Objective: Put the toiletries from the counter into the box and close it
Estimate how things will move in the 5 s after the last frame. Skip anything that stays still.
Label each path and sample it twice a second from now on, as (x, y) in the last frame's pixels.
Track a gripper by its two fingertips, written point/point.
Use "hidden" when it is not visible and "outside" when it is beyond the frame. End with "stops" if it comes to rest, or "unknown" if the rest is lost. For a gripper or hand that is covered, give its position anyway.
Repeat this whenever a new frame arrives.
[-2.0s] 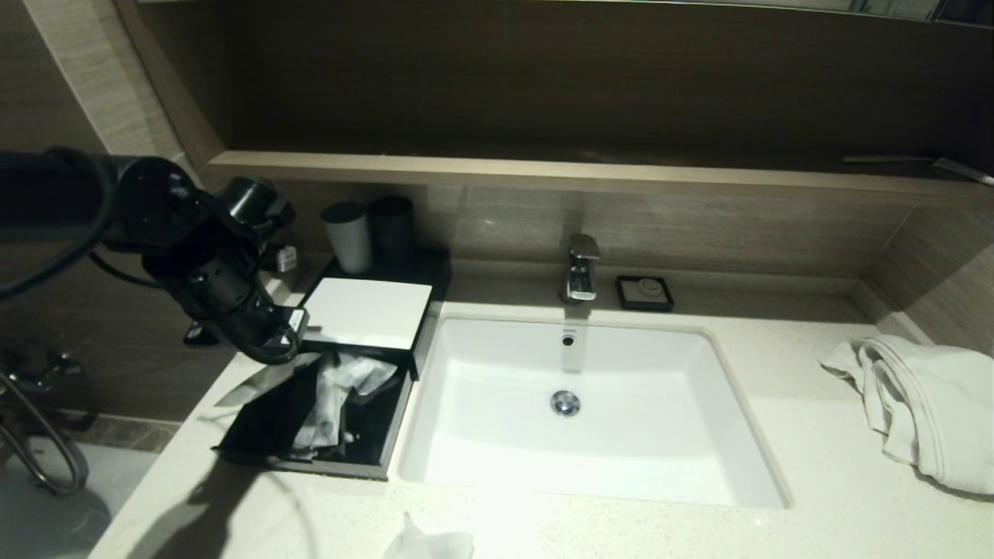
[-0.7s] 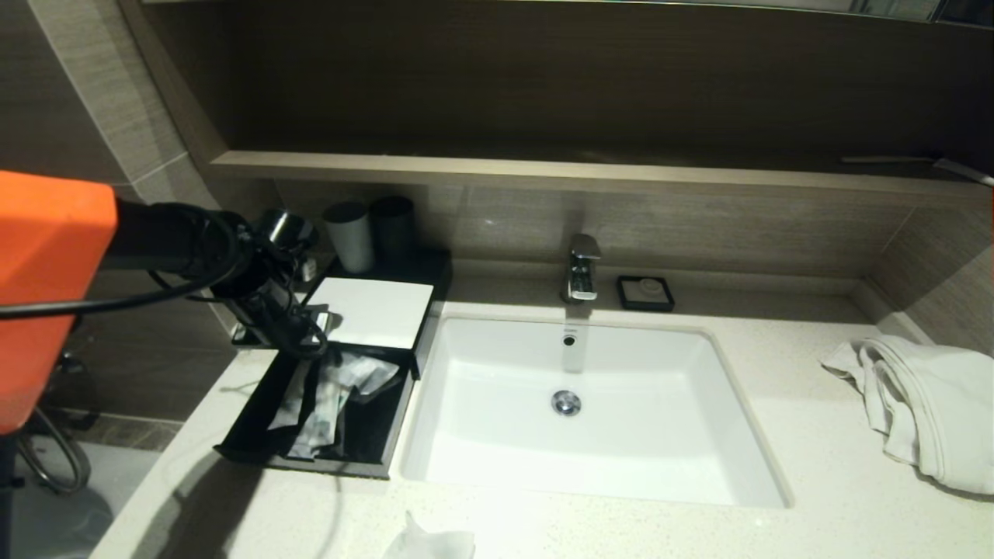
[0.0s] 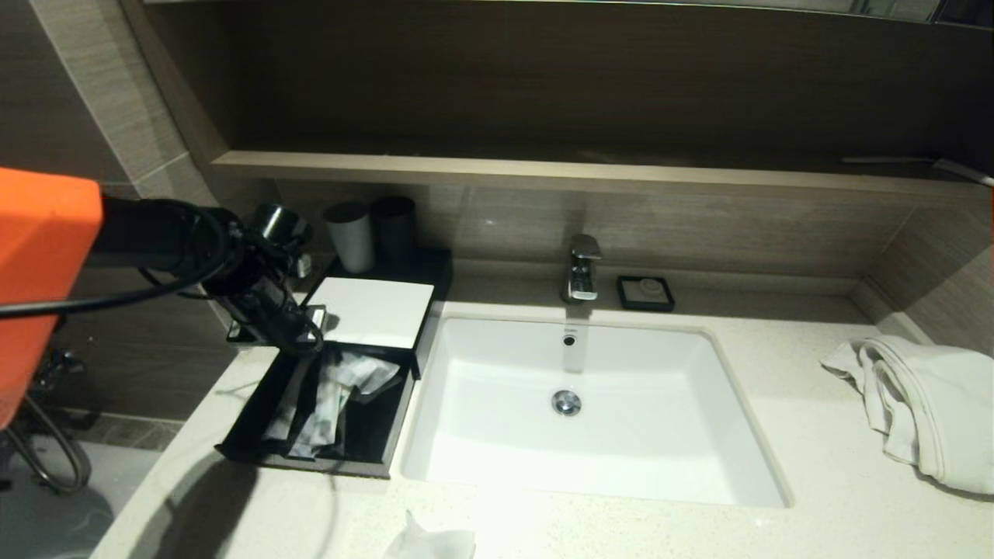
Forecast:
robot's left gripper: (297, 345)/(306, 345) (262, 354)/(311, 357) (234, 365)/(308, 371) (258, 394)/(298, 400) (328, 444)/(330, 445) (389, 483)/(391, 485) (405, 511)/(407, 513) (412, 517)/(413, 519) (411, 511)/(428, 527) (402, 496)/(452, 543) (400, 496)/(459, 557)

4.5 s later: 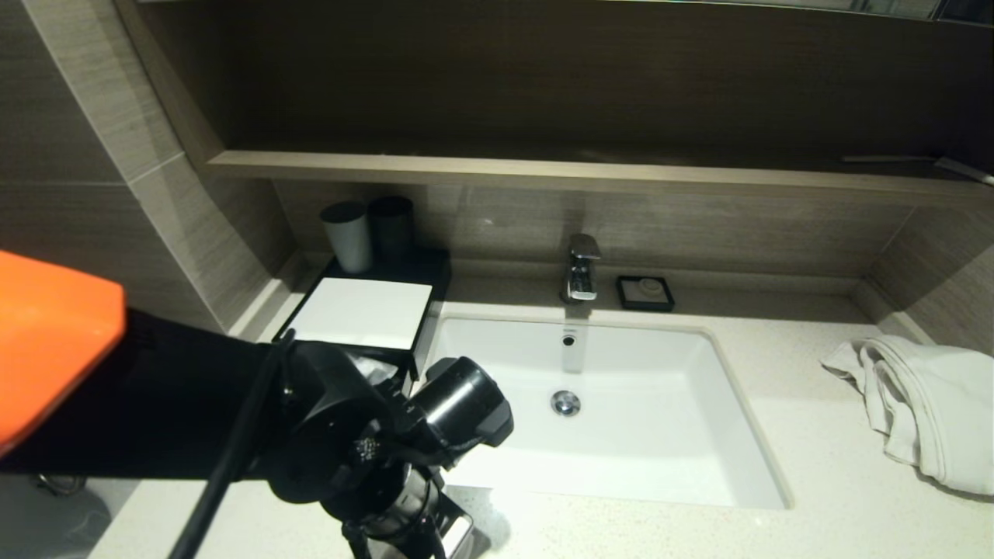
robot's left gripper: (402, 497)/(451, 542) (400, 496)/(459, 557) (403, 498)/outside (404, 501)/outside (420, 518)/(450, 550) (436, 528)/(438, 530) (443, 511)/(445, 512) (425, 445)/(427, 446) (403, 382)/(405, 382) (374, 359)/(376, 359) (360, 371)/(362, 371)

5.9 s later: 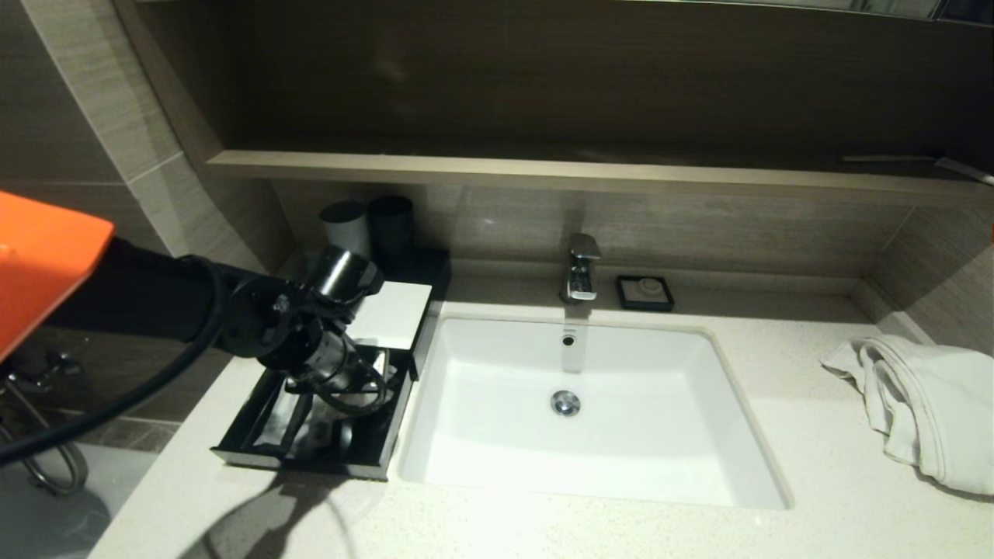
robot's left gripper: (357, 382)/(359, 382) (359, 386)/(361, 386) (363, 383)/(364, 383) (364, 385)/(366, 385) (341, 371)/(385, 369) (328, 359)/(383, 357) (351, 386)/(353, 386) (359, 398)/(361, 398) (365, 409)/(366, 410) (360, 391)/(362, 391) (286, 398)/(288, 398)

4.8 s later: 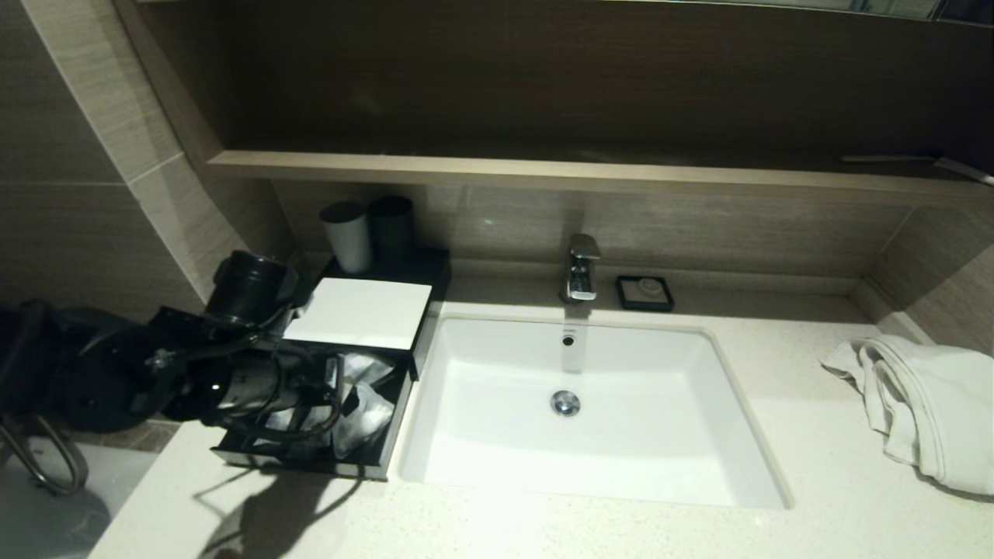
long wrapped toiletry packet: (287, 401) (287, 401) (287, 401) (287, 401) (289, 398) (293, 387) (302, 370) hidden hidden hidden hidden
small white toiletry packet: (362, 421) (362, 421) (362, 421) (362, 421) (362, 418) (366, 406) (372, 388) (376, 376) (379, 365) (382, 355) hidden
black box drawer: (320, 411) (320, 411) (320, 411) (320, 411) (321, 410) (326, 400) (334, 381) (340, 369) (345, 358) (351, 347) (355, 338)
robot's left gripper: (320, 381)/(322, 381) (264, 428)/(267, 428) (255, 454)/(257, 453) (253, 469)/(256, 469) (265, 464)/(267, 464) (276, 453)/(278, 453) (287, 430)/(289, 430) (299, 413)/(301, 413) (308, 399)/(310, 399) (314, 386)/(316, 386) (320, 374)/(322, 374)

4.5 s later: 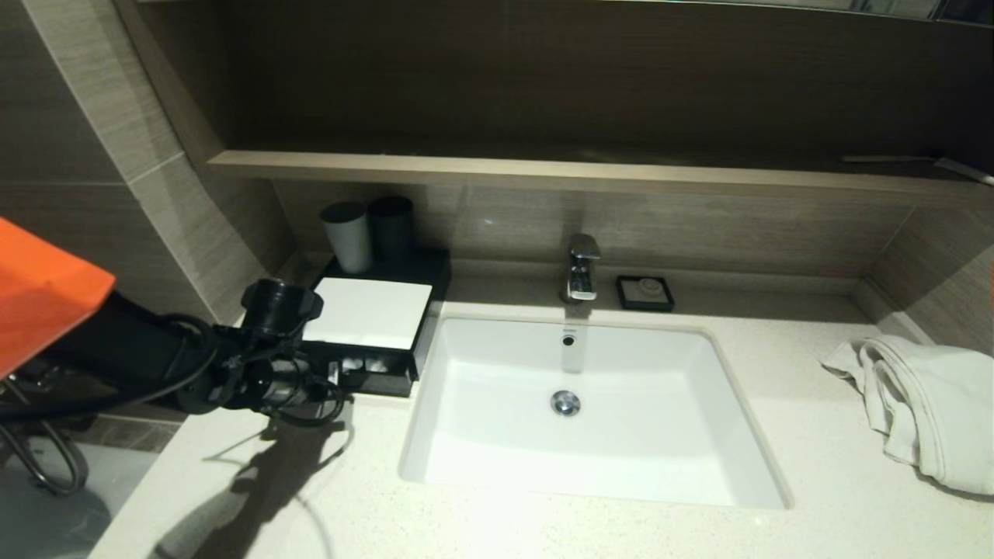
robot's left gripper: (315, 385)/(317, 385) (321, 372)/(322, 372) (323, 361)/(325, 361) (313, 365)/(315, 365) (282, 394)/(284, 394) (267, 371)/(269, 371) (226, 351)/(228, 351) (164, 351)/(166, 351) (112, 419)/(115, 419) (75, 519)/(78, 520) outside

